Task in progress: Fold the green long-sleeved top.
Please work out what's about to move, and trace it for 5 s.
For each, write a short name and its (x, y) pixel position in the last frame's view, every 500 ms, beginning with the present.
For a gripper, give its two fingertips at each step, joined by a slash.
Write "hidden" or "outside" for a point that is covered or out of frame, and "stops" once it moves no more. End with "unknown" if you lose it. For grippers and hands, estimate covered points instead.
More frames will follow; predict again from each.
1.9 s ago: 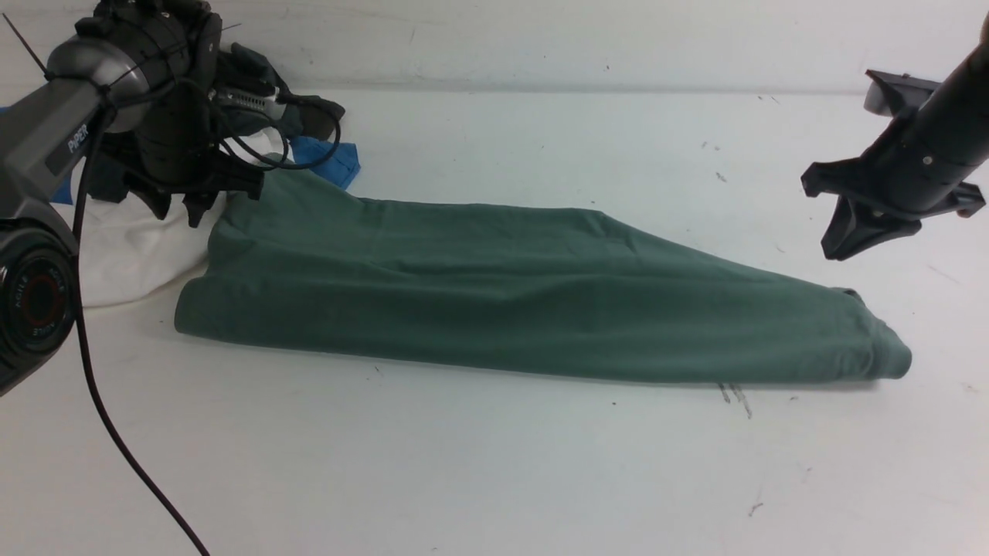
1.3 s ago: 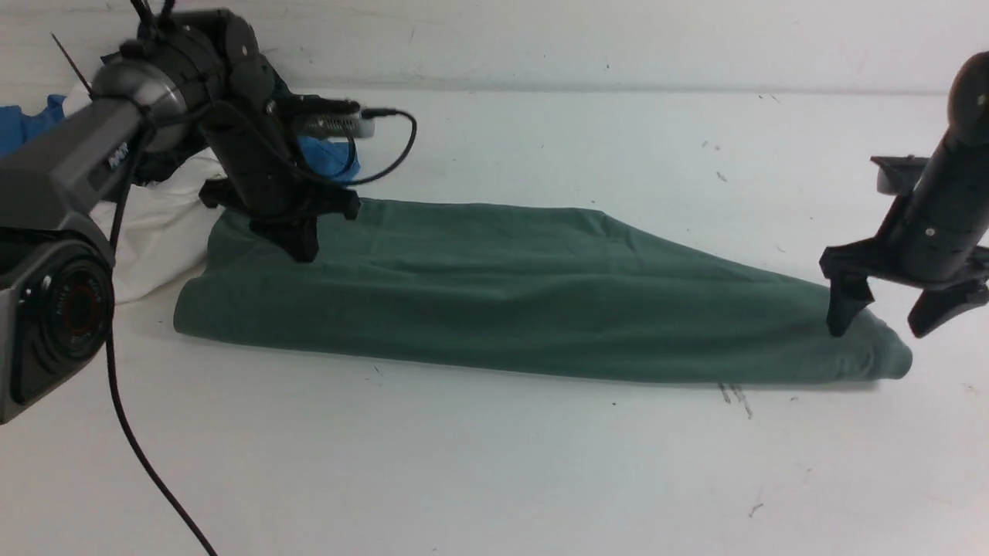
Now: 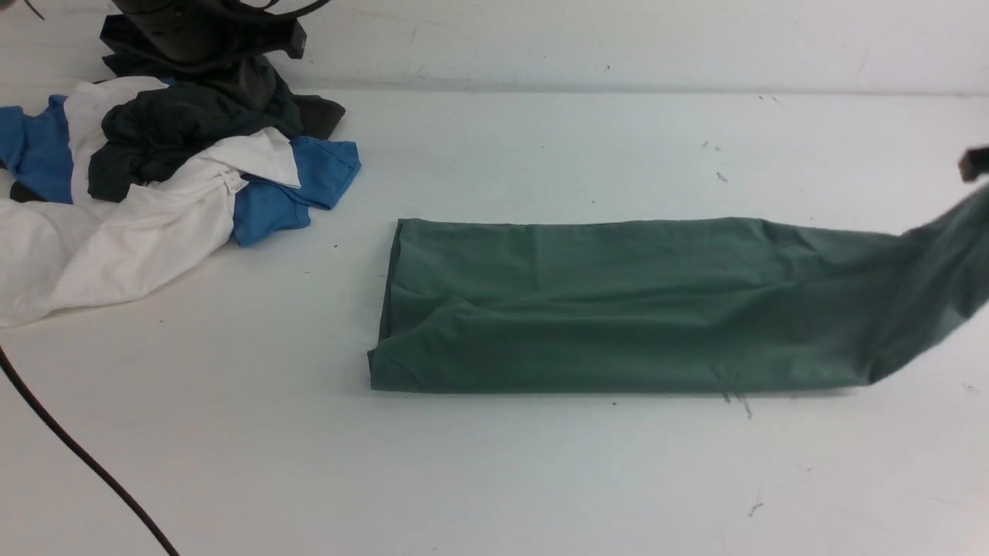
green long-sleeved top: (669, 306) (587, 293) (537, 302) (526, 307) (513, 309) stops
robot's left gripper: (256, 99)/(256, 99) (281, 98)/(281, 98) (282, 98)/(282, 98) (282, 98)/(282, 98) (323, 118)/(323, 118) (399, 308)/(399, 308) (371, 346)/(371, 346) (474, 302)/(474, 302) (467, 369)/(468, 369) (448, 245)/(448, 245) (422, 303)/(422, 303)
robot's right gripper: outside (616, 91)/(623, 91) (443, 211)/(449, 211) (377, 244)/(420, 254) (586, 218)/(613, 215) (628, 297)/(628, 297) (658, 360)/(658, 360) (609, 326)/(609, 326) (614, 369)/(614, 369) (625, 184)/(626, 184) (595, 262)/(595, 262)

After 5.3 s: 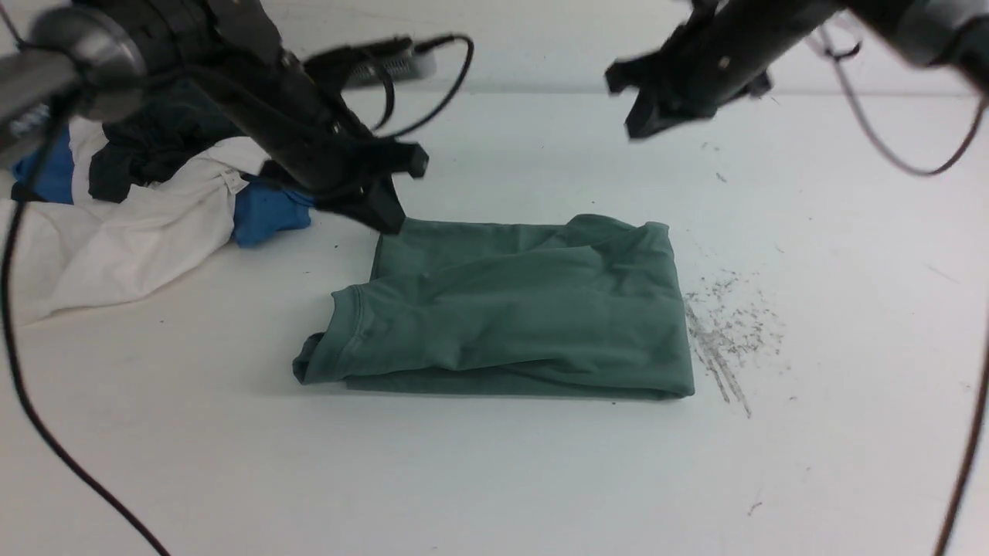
robot's left gripper: (395, 221)/(395, 221) (224, 126)/(224, 126) (99, 375)/(99, 375) (112, 462)/(113, 462) (121, 462)/(121, 462) (41, 455)/(42, 455) outside stops
robot's right gripper: (637, 115)/(637, 115) outside outside outside outside outside outside outside outside outside outside

